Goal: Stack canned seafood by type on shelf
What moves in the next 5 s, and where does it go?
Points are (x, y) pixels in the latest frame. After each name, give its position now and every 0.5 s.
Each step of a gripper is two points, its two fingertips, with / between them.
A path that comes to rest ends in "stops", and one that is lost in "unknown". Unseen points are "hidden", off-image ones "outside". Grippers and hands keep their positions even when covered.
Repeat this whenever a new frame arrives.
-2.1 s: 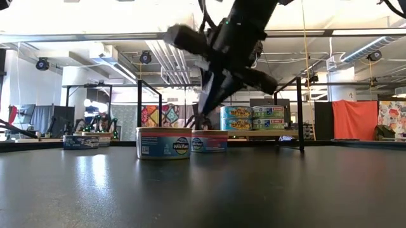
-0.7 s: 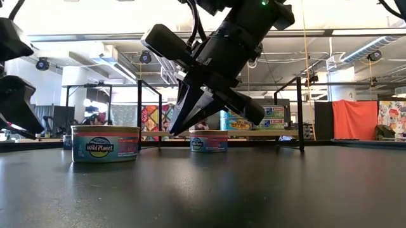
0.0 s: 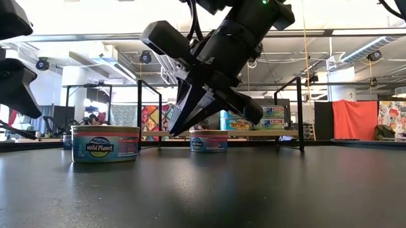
blue and pink Wild Planet can: (105, 144) (105, 144) (105, 144) (105, 144) (105, 144) (105, 144) (105, 144) (108, 144) (109, 143) (101, 142) (96, 143)
left gripper: (41, 115)/(34, 118) (45, 118)/(37, 121) (51, 122)/(35, 124) (54, 135)/(24, 141) (42, 152)/(12, 161) (32, 155)/(5, 158) (49, 155)/(23, 155) (77, 154)/(61, 158) (104, 151)/(98, 161) (115, 147)/(121, 156) (112, 147)/(115, 159)
right gripper: (169, 134)/(174, 136) (169, 134)/(174, 137) (167, 130)/(172, 133) (164, 126)/(169, 129) (163, 127)/(167, 130) (162, 127)/(167, 130) (159, 129)/(164, 131) (152, 136)/(156, 138) (142, 144)/(146, 147) (126, 151)/(132, 154) (139, 141)/(145, 144)

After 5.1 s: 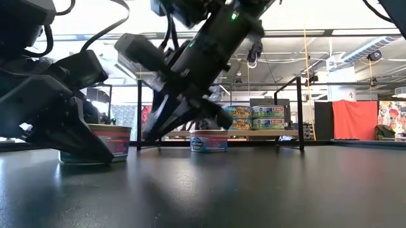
blue and pink Wild Planet can: (95, 143) (88, 136) (125, 89) (136, 73) (157, 57) (163, 57) (169, 49) (181, 61) (186, 80) (195, 96) (195, 104)
left gripper: (111, 147)/(113, 160) (105, 141)/(103, 151) (137, 97)/(137, 105) (143, 81)/(146, 85) (157, 65)/(173, 65) (157, 66)/(179, 64) (155, 58)/(187, 52) (167, 68)/(197, 65) (174, 88)/(200, 87) (183, 104)/(210, 106) (185, 111)/(209, 114)
right gripper: (143, 138)/(149, 141) (188, 69)/(192, 72) (191, 47)/(195, 50) (197, 31)/(202, 34) (211, 28)/(216, 31) (237, 38)/(242, 41) (259, 35)/(266, 39) (268, 32)/(275, 36) (303, 6)/(308, 9) outside outside

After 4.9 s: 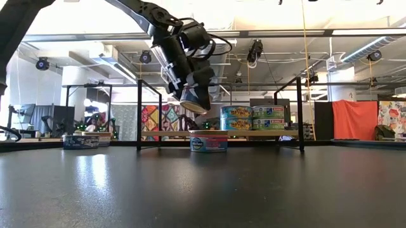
blue and pink Wild Planet can: (196, 100) (193, 122) (192, 121) (194, 121) (195, 121) (198, 120) (201, 116) (200, 117) (200, 117) (202, 114) (202, 113)
left gripper: (185, 106)/(210, 110) (187, 129)/(206, 130) (186, 129)/(204, 130) (188, 128)/(206, 130) (190, 128)/(209, 129) (192, 125)/(212, 125) (193, 119)/(213, 118) (192, 118)/(211, 117) (192, 118)/(211, 117) (193, 116)/(213, 115) (195, 115)/(211, 115)

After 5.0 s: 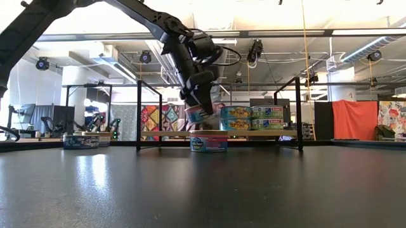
blue and pink Wild Planet can: (202, 113) (199, 116) (198, 113) (198, 111) (197, 110) (191, 110) (184, 98) (185, 98) (191, 100) (196, 104) (197, 108)
left gripper: (195, 115)/(211, 115) (197, 117)/(207, 117) (198, 114)/(206, 115) (198, 112)/(206, 112) (198, 111)/(206, 112) (196, 110)/(202, 110) (195, 98)/(201, 97) (197, 97)/(202, 96) (203, 97)/(208, 96) (208, 100)/(214, 99) (209, 104)/(215, 103)
right gripper: outside outside outside outside (193, 95)/(196, 98) (192, 99)/(194, 102) (192, 99)/(195, 102) (192, 97)/(195, 100) (194, 88)/(197, 91) (193, 84)/(196, 87) (192, 90)/(195, 94)

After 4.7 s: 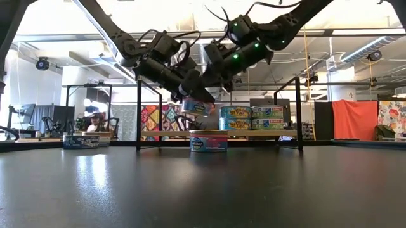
blue and pink Wild Planet can: (197, 106) (198, 109) (198, 112) (194, 118) (193, 121) (192, 122) (190, 122) stops
left gripper: (209, 103)/(215, 101) (209, 105)/(215, 103) (208, 108)/(214, 107) (205, 114)/(210, 114) (204, 116)/(210, 116) (203, 117)/(209, 118) (200, 118)/(206, 119) (197, 120)/(202, 121) stops
right gripper: (192, 85)/(195, 88) (192, 94)/(195, 97) (192, 102)/(195, 106) (192, 107)/(194, 110) (191, 109)/(193, 112) (190, 111)/(192, 114) (188, 112)/(190, 115) stops

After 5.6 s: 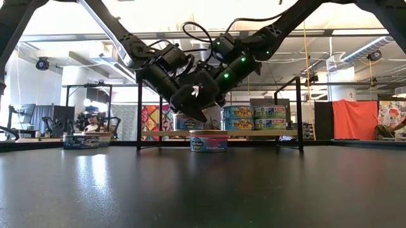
blue and pink Wild Planet can: (188, 122) (188, 122) (189, 122) (193, 123) (195, 123) (195, 123) (195, 123) (196, 123) (201, 124) (205, 124) (206, 124)
left gripper: (201, 119)/(206, 122) (202, 119)/(207, 121) (202, 117)/(207, 118) (204, 101)/(203, 104) (203, 95)/(199, 99) (198, 103)/(197, 105) (193, 110)/(194, 111) (192, 114)/(194, 115) (196, 113)/(198, 113) (200, 112)/(202, 112) (210, 84)/(213, 84)
right gripper: (187, 110)/(189, 113) (187, 110)/(190, 113) (185, 108)/(187, 111) (189, 107)/(192, 112) (200, 96)/(203, 102) (220, 69)/(223, 73) (240, 42)/(243, 45) (249, 35)/(252, 38) (241, 61)/(243, 63) (233, 86)/(235, 89) (224, 63)/(227, 65)

